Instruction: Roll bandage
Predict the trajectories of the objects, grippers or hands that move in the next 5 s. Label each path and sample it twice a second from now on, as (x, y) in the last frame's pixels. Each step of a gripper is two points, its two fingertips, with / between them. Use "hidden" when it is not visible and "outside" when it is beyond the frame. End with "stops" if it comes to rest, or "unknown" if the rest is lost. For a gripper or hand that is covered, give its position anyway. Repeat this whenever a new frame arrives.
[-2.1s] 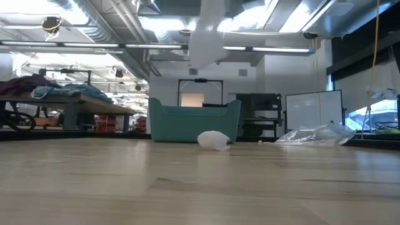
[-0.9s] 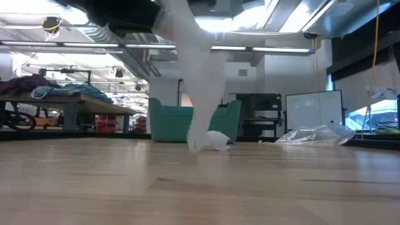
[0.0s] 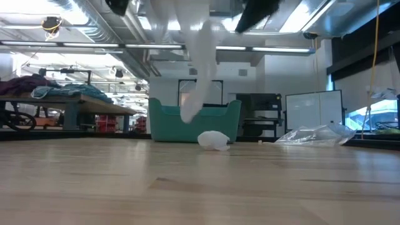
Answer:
long white gauze bandage: (191, 38) (195, 34) (166, 31) (176, 8) (180, 16) (194, 34) (67, 78) (147, 61) (116, 48) (151, 52) (152, 30)
robot's right gripper: (251, 17)/(238, 33) outside/(199, 30) outside/(179, 7) outside outside (227, 23)/(229, 28) outside outside outside outside outside

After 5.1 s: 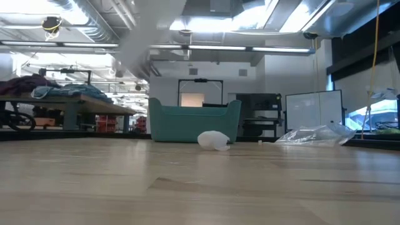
long white gauze bandage: (150, 25) (139, 43) (132, 53) (132, 53) (133, 54) (136, 59) (140, 62) (139, 59) (112, 58) (149, 67) (158, 70)
robot's right gripper: outside outside outside/(170, 7) outside outside/(154, 15) (152, 17)/(153, 20) (165, 40)/(165, 40) (166, 38)/(166, 43) (177, 43)/(177, 59) (156, 45)/(163, 64) (154, 55)/(167, 72)

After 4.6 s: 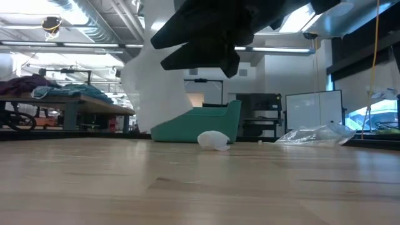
long white gauze bandage: (156, 69) (159, 70) (161, 70) (162, 70) (185, 56) (201, 52) (190, 53) (99, 61) (59, 60) (89, 65) (118, 69)
robot's right gripper: (155, 48)/(164, 68) (154, 54)/(167, 71) (147, 78)/(161, 94) (154, 85)/(155, 86) (200, 77)/(200, 78) (263, 111)/(263, 111) (263, 117)/(265, 114) (281, 20)/(274, 28) outside outside outside

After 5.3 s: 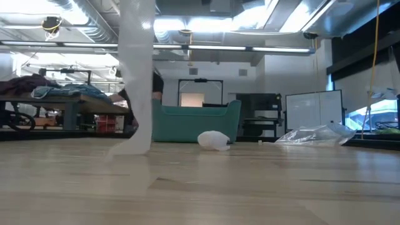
long white gauze bandage: (136, 72) (132, 76) (128, 80) (95, 91) (107, 92) (129, 91) (137, 91) (140, 92) (138, 91) (129, 88) (122, 84)
robot's right gripper: outside outside outside outside/(152, 8) outside outside outside outside outside (124, 28)/(136, 40) (146, 44)/(155, 56)

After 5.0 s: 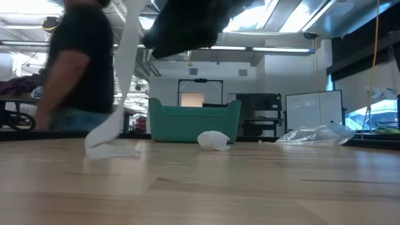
long white gauze bandage: (122, 84) (127, 88) (125, 87) (125, 83) (116, 81) (108, 88) (104, 88) (103, 91) (111, 94) (118, 96) (107, 94)
robot's right gripper: (146, 44)/(155, 56) (148, 18)/(165, 30) (125, 11)/(145, 31) outside outside outside outside outside outside outside outside

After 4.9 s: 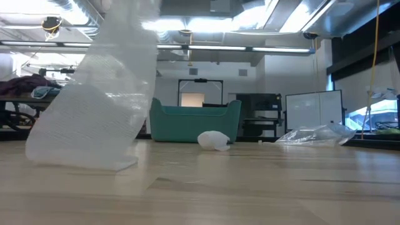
long white gauze bandage: (106, 94) (109, 94) (134, 91) (180, 72) (306, 38) hidden hidden hidden hidden hidden hidden
robot's right gripper: outside outside outside outside outside outside outside outside outside/(185, 14) (188, 4)/(189, 16) outside/(232, 10)

